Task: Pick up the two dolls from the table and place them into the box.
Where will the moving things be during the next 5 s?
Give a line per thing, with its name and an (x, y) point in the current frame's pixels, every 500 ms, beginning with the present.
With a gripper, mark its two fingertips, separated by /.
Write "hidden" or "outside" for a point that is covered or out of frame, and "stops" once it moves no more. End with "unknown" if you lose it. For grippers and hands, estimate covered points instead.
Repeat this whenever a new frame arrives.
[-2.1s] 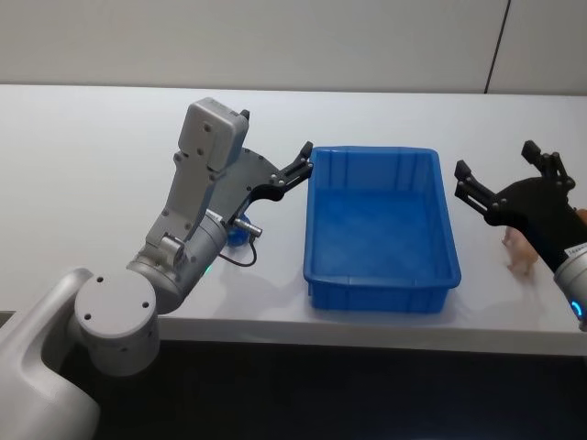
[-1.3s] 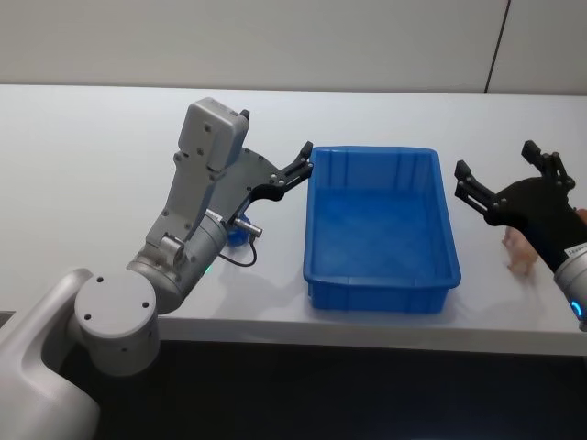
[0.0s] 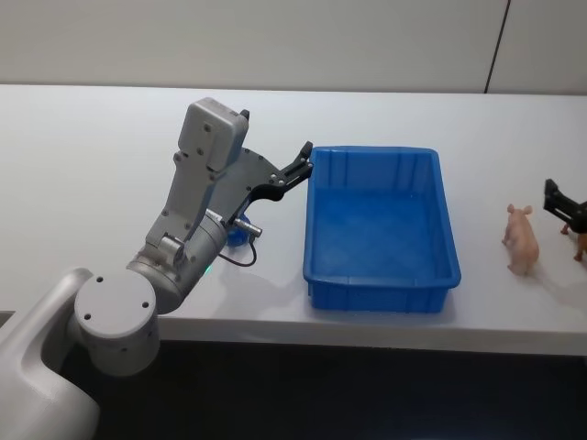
brown toy lion: (583, 234) (583, 234) (583, 234) (584, 221) (584, 206) (560, 192) (499, 182) (437, 171) (392, 177) (371, 205) (349, 234)
robot's right gripper: (552, 190)/outside (569, 206)/outside (573, 229)/outside (575, 244)/outside (584, 238)/outside (571, 188)/outside (517, 154)/(542, 144) (431, 162)/(453, 149) (379, 190)/(407, 172) (382, 192)/(428, 166) (436, 195)/(487, 174)

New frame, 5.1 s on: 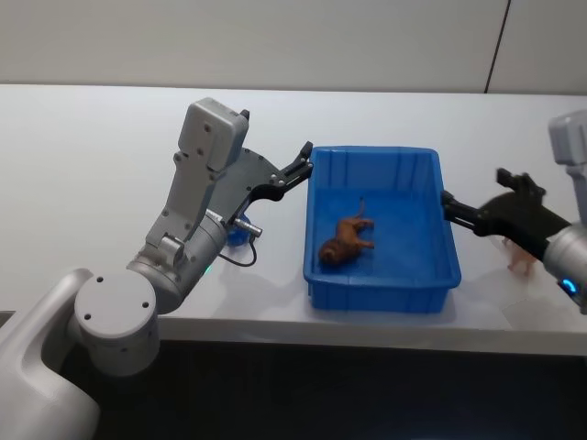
pink toy pig: (521, 240) (521, 240) (521, 240) (520, 238) (518, 219) (502, 173) (441, 164) (392, 214) (380, 241) stops
robot's left gripper: (240, 117)/(300, 147) (240, 117)/(300, 147) (240, 117)/(300, 147) (240, 117)/(300, 147) (240, 117)/(300, 147) (240, 117)/(300, 147) (240, 117)/(300, 147) (240, 117)/(300, 147) (240, 117)/(300, 147) (239, 118)/(298, 149) (217, 138)/(274, 169)
robot's right gripper: (447, 200)/(499, 179) (486, 220)/(540, 202) (490, 238)/(544, 222) (495, 247)/(533, 237) (507, 231)/(527, 226) (492, 177)/(513, 170) (431, 148)/(451, 138) (385, 162)/(421, 143) (413, 162)/(465, 139) (457, 164)/(511, 145) (470, 165)/(525, 146)

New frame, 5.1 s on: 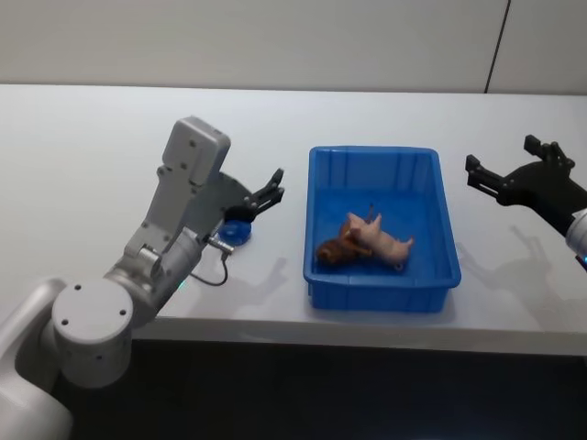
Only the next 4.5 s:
small blue toy: (234, 227) (234, 227) (234, 227) (233, 227) (232, 225) (245, 204) (283, 173) (362, 178) (401, 225) (382, 221)
robot's left gripper: (213, 145)/(269, 175) (210, 182)/(262, 208) (209, 210)/(258, 231) (204, 213)/(250, 234) (215, 215)/(241, 228) (223, 208)/(244, 218) (267, 160)/(284, 170) (355, 123)/(376, 139) (389, 105)/(435, 141) (379, 97)/(432, 137)

